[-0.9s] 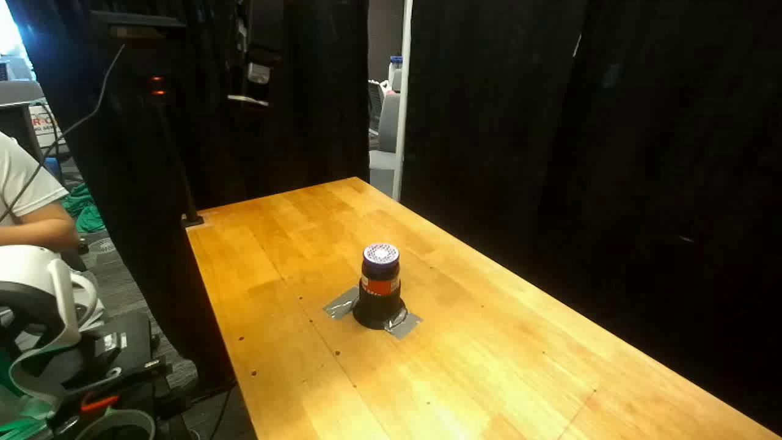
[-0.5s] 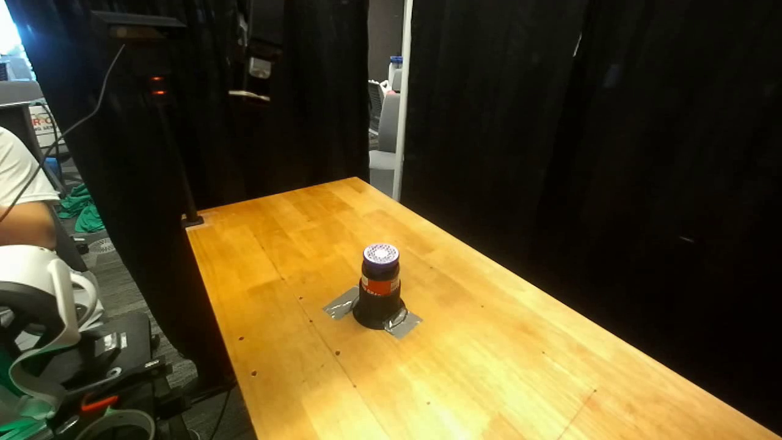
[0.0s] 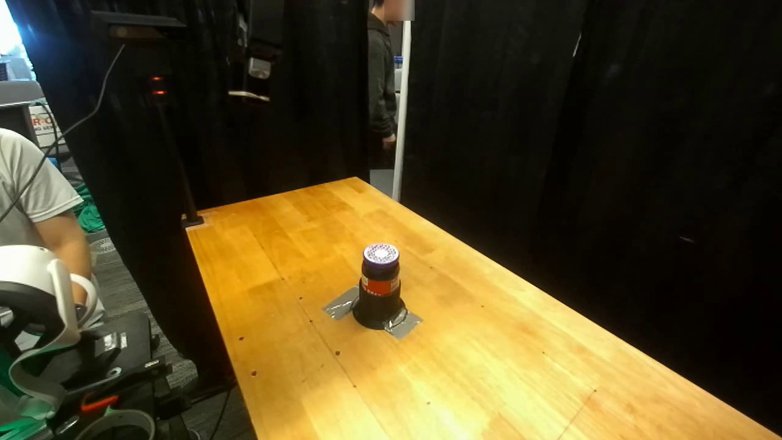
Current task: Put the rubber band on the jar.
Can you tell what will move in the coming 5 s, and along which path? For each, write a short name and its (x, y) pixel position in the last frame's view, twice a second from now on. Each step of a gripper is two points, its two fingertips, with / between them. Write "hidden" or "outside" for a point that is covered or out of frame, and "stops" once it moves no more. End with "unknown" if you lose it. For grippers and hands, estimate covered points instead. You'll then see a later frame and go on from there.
thin rubber band: (248, 94) (309, 129) (360, 167) (389, 206) (392, 238) (392, 256) (387, 259) (381, 258) (379, 261) (374, 272) (370, 274)
gripper: (258, 104)/(244, 105) (310, 124)/(289, 121) (375, 180)/(359, 173) (400, 221)/(385, 213) (403, 250)/(389, 240) (400, 265)/(389, 254) (391, 270)/(380, 256) (385, 267)/(375, 251) (376, 270)/(366, 252) (356, 285)/(349, 265) (346, 293)/(345, 281)

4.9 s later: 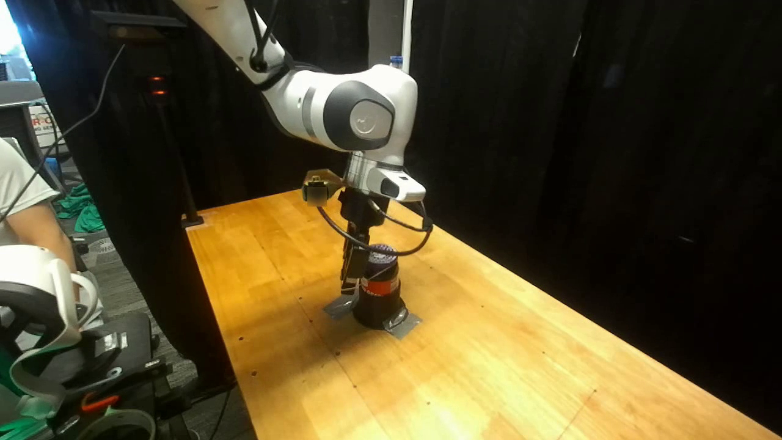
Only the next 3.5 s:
gripper: (347, 293)/(345, 279) (350, 287)/(350, 285) (350, 277)/(350, 274) (335, 275)/(335, 272) (341, 258)/(341, 254) (340, 255)/(340, 252) (337, 257)/(337, 254) (338, 241)/(338, 237)

